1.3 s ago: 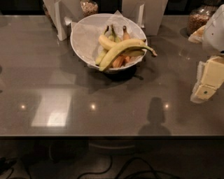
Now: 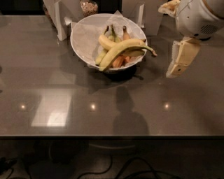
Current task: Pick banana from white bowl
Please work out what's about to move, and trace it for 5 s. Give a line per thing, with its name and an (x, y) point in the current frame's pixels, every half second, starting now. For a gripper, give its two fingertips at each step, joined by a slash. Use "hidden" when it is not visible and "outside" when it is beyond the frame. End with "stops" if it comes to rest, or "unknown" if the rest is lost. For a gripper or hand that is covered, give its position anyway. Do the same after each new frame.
robot gripper: (159, 10)/(168, 76) (142, 4)/(158, 69) (137, 3)/(155, 67) (126, 6)/(147, 63) (122, 16)/(138, 61) (121, 27)/(132, 60) (119, 31)/(131, 61) (116, 33)/(127, 62) (115, 35)/(125, 61) (114, 38)/(122, 58) (114, 41)/(120, 56)

